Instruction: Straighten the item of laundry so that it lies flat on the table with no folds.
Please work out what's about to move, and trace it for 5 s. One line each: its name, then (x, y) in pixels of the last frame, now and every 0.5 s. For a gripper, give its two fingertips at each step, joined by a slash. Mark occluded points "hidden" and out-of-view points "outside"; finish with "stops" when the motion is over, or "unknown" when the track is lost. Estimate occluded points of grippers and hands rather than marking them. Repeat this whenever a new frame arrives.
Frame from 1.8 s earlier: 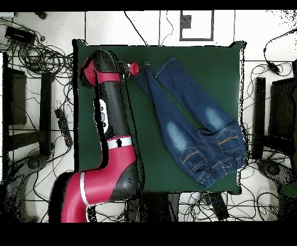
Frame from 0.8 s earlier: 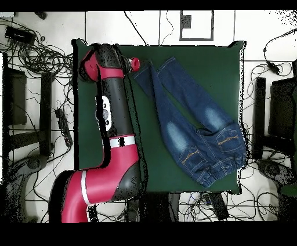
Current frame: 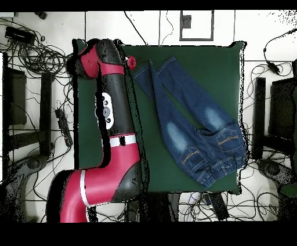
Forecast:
gripper: (138, 60)/(144, 60) (129, 62)/(137, 63) (137, 56)/(146, 57) (141, 57)/(151, 58) (141, 55)/(151, 57) (143, 55)/(153, 58) (144, 56)/(154, 59) (141, 59)/(150, 61) (139, 60)/(148, 62) (137, 62)/(145, 64) (140, 63)/(149, 66)

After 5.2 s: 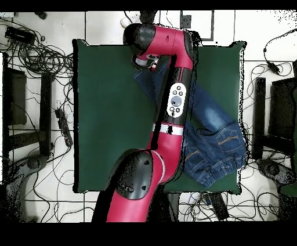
gripper: (142, 73)/(150, 76) (138, 81)/(146, 84) (131, 81)/(139, 84) (125, 81)/(133, 83) (125, 77)/(133, 79) (126, 77)/(135, 79) (127, 77)/(135, 79) (127, 77)/(135, 79) (121, 75)/(130, 77) stops

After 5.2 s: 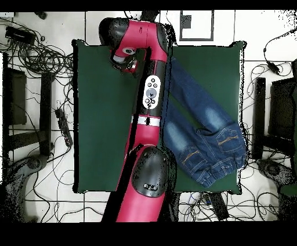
gripper: (123, 74)/(131, 76) (123, 74)/(131, 77) (127, 76)/(136, 78) (133, 75)/(141, 76) (132, 74)/(141, 75) (132, 73)/(140, 74) (132, 72)/(140, 74) (132, 72)/(140, 74) (134, 73)/(134, 73) stops

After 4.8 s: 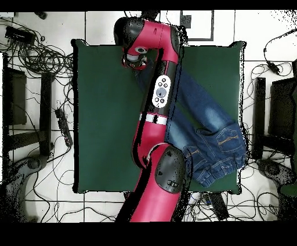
blue denim jeans: (197, 127) (197, 127) (197, 127) (197, 127) (197, 127) (197, 127) (196, 127) (191, 125) (189, 124) stops
gripper: (134, 72)/(134, 72) (134, 72)/(134, 72) (134, 72)/(134, 72) (134, 72)/(134, 72) (134, 73)/(134, 73) (133, 73)/(133, 73) (131, 75)/(131, 75) (116, 79)/(116, 79) (111, 83)/(111, 83) (104, 84)/(113, 84) (103, 86)/(112, 86)

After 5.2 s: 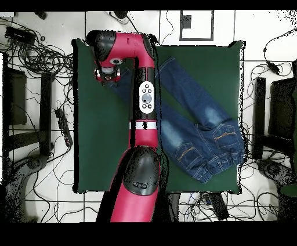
gripper: (104, 85)/(113, 85) (108, 79)/(118, 78) (124, 72)/(134, 72) (132, 73)/(142, 73) (141, 75)/(150, 75) (152, 71)/(162, 72) (162, 66)/(171, 66) (164, 64)/(173, 64) (169, 70)/(178, 70) (168, 71)/(177, 70) (166, 71)/(175, 70)

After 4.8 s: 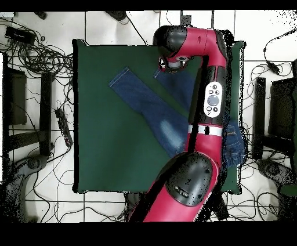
gripper: (166, 72)/(175, 71) (168, 68)/(174, 67) (175, 65)/(175, 65) (177, 64)/(177, 64) (168, 67)/(168, 67) (160, 70)/(160, 70) (159, 73)/(159, 73) (161, 70)/(161, 70) (162, 67)/(162, 67) (163, 64)/(163, 64) (163, 60)/(163, 60)

